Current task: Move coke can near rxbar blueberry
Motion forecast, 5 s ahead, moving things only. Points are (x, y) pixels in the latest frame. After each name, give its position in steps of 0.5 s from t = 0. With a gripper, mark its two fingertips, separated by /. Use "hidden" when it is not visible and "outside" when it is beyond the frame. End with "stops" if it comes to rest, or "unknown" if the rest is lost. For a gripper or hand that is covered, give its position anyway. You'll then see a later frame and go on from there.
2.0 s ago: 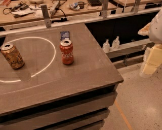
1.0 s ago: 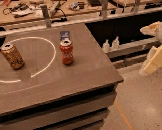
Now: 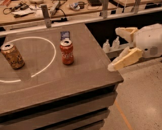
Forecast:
red Coca-Cola can: (67, 52) (67, 52) (67, 52) (67, 52) (67, 52) (67, 52) (67, 52) (67, 52) (67, 52) (77, 50) (88, 46)
robot gripper: (110, 68)/(117, 31) (98, 69)/(108, 36) (95, 70)/(107, 40) (91, 70)/(104, 41) (84, 70)/(96, 42) (77, 70)/(88, 43) (70, 70)/(80, 44) (65, 66)/(72, 46) (63, 61)/(67, 49) (72, 59)/(78, 48) (82, 54)/(88, 44)

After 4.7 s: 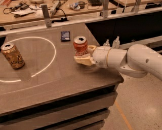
red Coca-Cola can: (81, 50) (92, 44) (103, 38) (101, 32) (97, 25) (91, 21) (84, 22) (78, 24) (73, 26) (70, 28) (70, 29)
robot gripper: (75, 58)/(81, 47) (86, 52)/(92, 43) (96, 46)/(102, 38) (95, 39)/(100, 32) (91, 33)/(96, 26) (86, 28)/(90, 22) (79, 28)/(83, 22) (73, 30)/(77, 24) (69, 32)/(73, 26) (66, 34)/(70, 28) (65, 35)/(71, 28)

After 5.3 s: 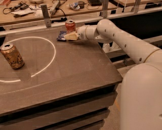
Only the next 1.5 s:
robot gripper: (65, 37)/(72, 27) (65, 41)/(80, 27) (70, 42)/(85, 26) (74, 42)/(89, 26)

